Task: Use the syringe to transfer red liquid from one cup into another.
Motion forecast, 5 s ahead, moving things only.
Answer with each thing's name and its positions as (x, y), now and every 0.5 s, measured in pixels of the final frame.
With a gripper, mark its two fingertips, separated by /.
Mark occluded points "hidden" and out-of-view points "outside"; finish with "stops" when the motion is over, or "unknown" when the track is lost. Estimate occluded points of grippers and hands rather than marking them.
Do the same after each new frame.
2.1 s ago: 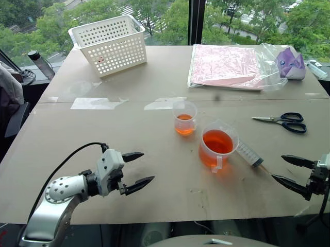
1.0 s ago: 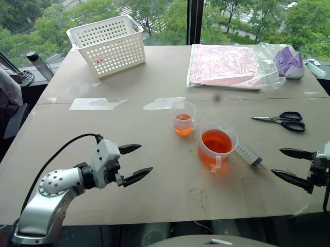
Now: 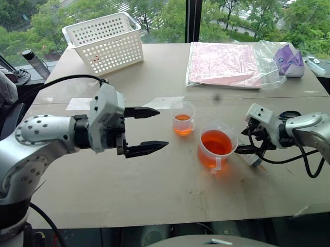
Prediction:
large clear plastic syringe: (243, 148) (257, 149) (275, 150) (280, 151) (282, 149) (261, 118) (241, 96) (230, 99) (228, 108) stops
left gripper: (160, 113)/(169, 143) (169, 108)/(177, 141) (180, 101)/(187, 137) (185, 100)/(191, 136) (186, 101)/(191, 136) (186, 85)/(193, 120) (193, 62)/(202, 94) (210, 33)/(222, 60) (217, 53)/(225, 83) (223, 63)/(228, 87) (231, 72)/(232, 85)
right gripper: (241, 133)/(232, 151) (252, 134)/(245, 148) (268, 138)/(261, 147) (273, 136)/(263, 151) (270, 136)/(263, 144) (253, 103)/(246, 113) (239, 80)/(229, 91) (233, 85)/(219, 96) (231, 95)/(216, 106) stops

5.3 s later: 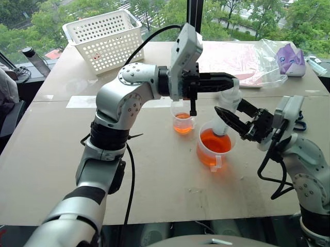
large clear plastic syringe: (227, 109) (229, 109) (229, 109) (229, 108) (231, 103) (236, 90) (228, 61) (191, 58) (183, 66) (183, 63) (180, 73)
left gripper: (236, 78)/(234, 84) (240, 77)/(238, 83) (241, 76)/(239, 81) (236, 74)/(235, 83) (226, 74)/(228, 87) (200, 55)/(204, 67) (177, 37)/(183, 48) (171, 24)/(178, 34) (174, 15)/(181, 24) (174, 22)/(180, 32) (180, 27)/(185, 37)
right gripper: (229, 96)/(214, 107) (231, 97)/(216, 107) (231, 98)/(216, 109) (230, 98)/(215, 108) (233, 94)/(218, 104) (239, 82)/(222, 92) (232, 52)/(214, 61) (192, 48)/(178, 57) (183, 56)/(171, 67) (184, 53)/(171, 63) (181, 63)/(169, 74)

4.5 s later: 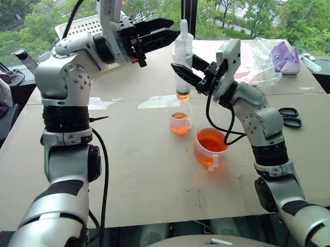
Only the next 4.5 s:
large clear plastic syringe: (183, 63) (180, 73) (179, 73) (177, 73) (174, 73) (179, 52) (207, 49) (255, 60) (253, 125) (255, 151)
left gripper: (174, 22)/(180, 32) (180, 27)/(185, 37) (181, 32)/(183, 38) (181, 37)/(183, 40) (174, 32)/(181, 45) (168, 46)/(176, 65) (157, 44)/(165, 59) (140, 61)/(150, 74) (144, 107)/(152, 123) (141, 140)/(150, 156)
right gripper: (184, 53)/(171, 63) (181, 63)/(169, 74) (180, 61)/(167, 72) (178, 59)/(165, 70) (176, 58)/(163, 68) (183, 39)/(167, 48) (212, 35)/(195, 44) (256, 44)/(243, 54) (252, 104)/(239, 114) (272, 138)/(263, 150)

